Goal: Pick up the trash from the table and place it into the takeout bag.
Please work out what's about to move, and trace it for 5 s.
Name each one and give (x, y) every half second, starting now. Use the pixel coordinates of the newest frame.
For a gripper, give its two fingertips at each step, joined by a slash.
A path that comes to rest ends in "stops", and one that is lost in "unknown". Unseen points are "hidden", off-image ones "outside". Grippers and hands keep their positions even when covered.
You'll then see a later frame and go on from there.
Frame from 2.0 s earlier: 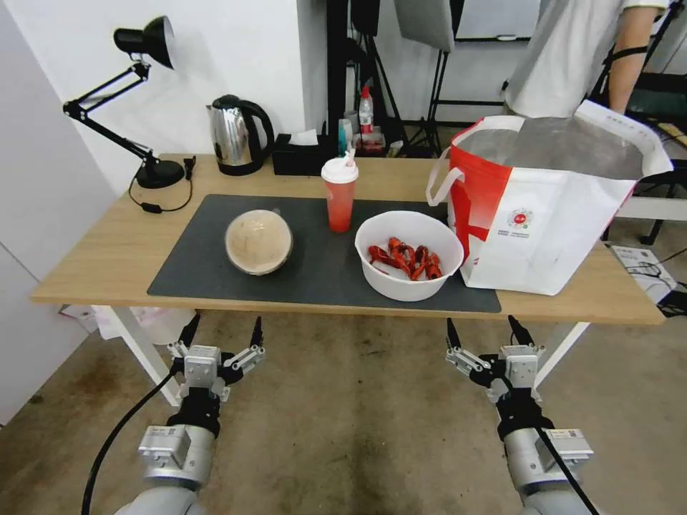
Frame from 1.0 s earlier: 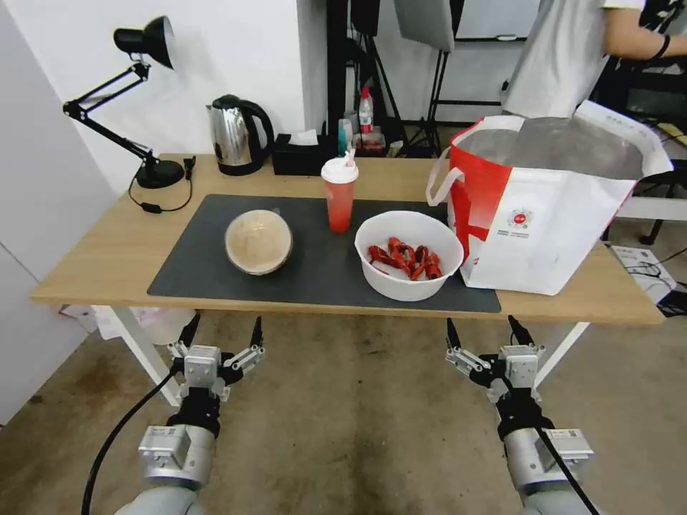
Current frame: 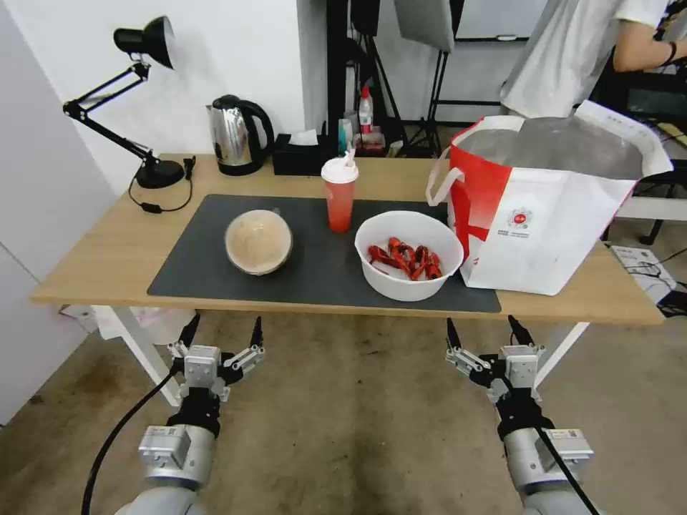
robot's left gripper: (201, 316)/(259, 319) (210, 277)/(266, 280) (212, 260)/(268, 262) (221, 227)/(278, 231) (209, 238)/(270, 242) (206, 241)/(267, 245) (208, 245)/(269, 249) (216, 251)/(276, 256) (217, 258)/(277, 263) stops
robot's right gripper: (508, 316)/(449, 319) (505, 275)/(446, 277) (505, 259)/(445, 261) (509, 231)/(446, 234) (517, 236)/(449, 240) (515, 232)/(447, 237) (481, 217)/(418, 226) (419, 206)/(366, 221) (375, 217)/(330, 233) (377, 233)/(334, 246) (381, 238)/(339, 250)

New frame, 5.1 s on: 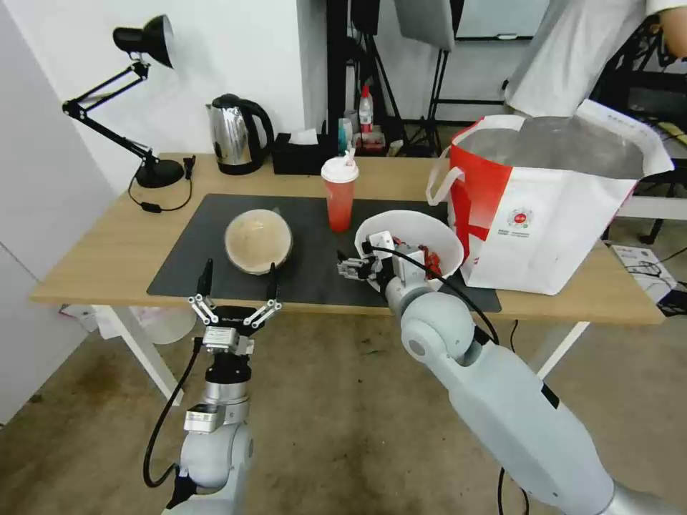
white bowl of crayfish: (409, 255) (409, 255) (410, 253) (409, 253) (408, 246) (403, 230) (398, 214) (397, 193) (401, 165) (404, 136) (417, 112)
robot's right gripper: (381, 239)/(339, 251) (371, 243)/(348, 250) (361, 247)/(360, 247) (360, 246)/(360, 246) (361, 235)/(361, 235) (354, 222)/(354, 223) (347, 213)/(347, 214) (348, 185)/(348, 185) (348, 141)/(348, 141) (359, 113)/(358, 113) (368, 102)/(367, 102)

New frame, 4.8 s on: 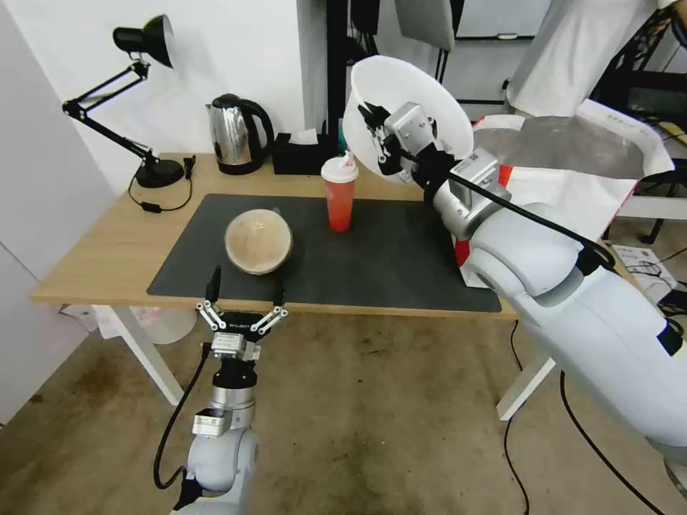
white bowl of crayfish: (407, 119) (433, 100) (459, 82) (502, 71) (532, 84) (538, 103) (539, 110) (540, 115) (541, 120) hidden hidden
robot's right gripper: (362, 106)/(362, 107) (386, 88)/(386, 88) (421, 59)/(420, 59) (463, 44)/(462, 45) (491, 63)/(491, 63) (500, 85)/(499, 85) (501, 91)/(501, 91) (497, 93)/(497, 93) (493, 111)/(493, 112) (513, 100)/(489, 110) (539, 89)/(483, 114)

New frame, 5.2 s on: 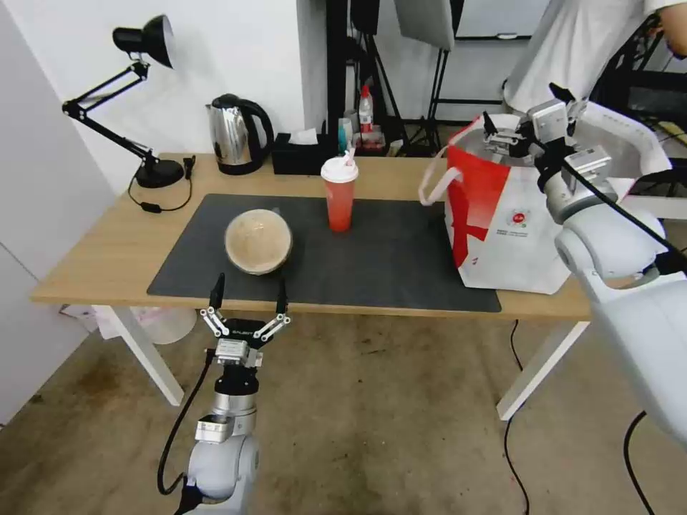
robot's left gripper: (225, 275)/(282, 280) (224, 275)/(281, 280) (222, 275)/(280, 280) (221, 275)/(279, 280) (218, 275)/(277, 279) (216, 271)/(276, 276) (209, 274)/(270, 278) (208, 280)/(269, 284) stops
robot's right gripper: (549, 84)/(485, 112) (519, 62)/(450, 96) (479, 97)/(418, 132) (438, 172)/(383, 203) (460, 218)/(399, 237) (471, 245)/(405, 260) (478, 265)/(412, 277) (477, 273)/(411, 284) (473, 269)/(408, 280) (449, 234)/(393, 248) (409, 213)/(360, 229)

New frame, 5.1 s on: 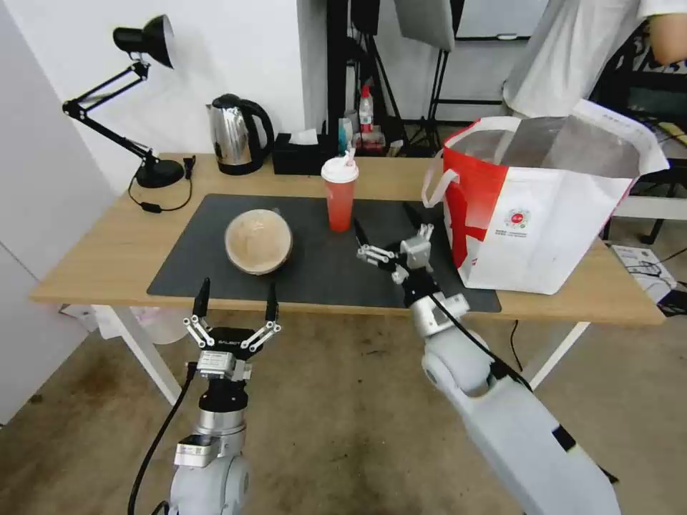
robot's right gripper: (403, 205)/(355, 221) (382, 194)/(337, 211) (373, 193)/(330, 208) (367, 191)/(325, 207) (365, 188)/(324, 204) (363, 190)/(323, 206) (360, 188)/(321, 204) (356, 185)/(317, 201) stops

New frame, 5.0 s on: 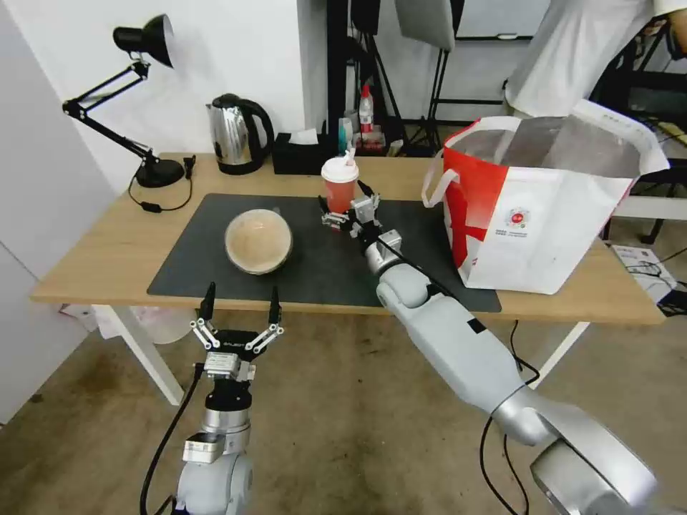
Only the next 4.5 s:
red cup with white lid: (340, 192) (340, 192) (340, 192) (338, 191) (336, 190) (337, 189) (344, 171) (350, 127) (360, 74) (402, 50)
robot's right gripper: (357, 182)/(319, 197) (359, 180)/(321, 193) (359, 180)/(322, 192) (352, 182)/(323, 193) (342, 186)/(329, 190) (337, 188)/(334, 189) (347, 171)/(344, 172) (354, 127)/(351, 128) (363, 69)/(360, 70) (397, 41)/(393, 42)

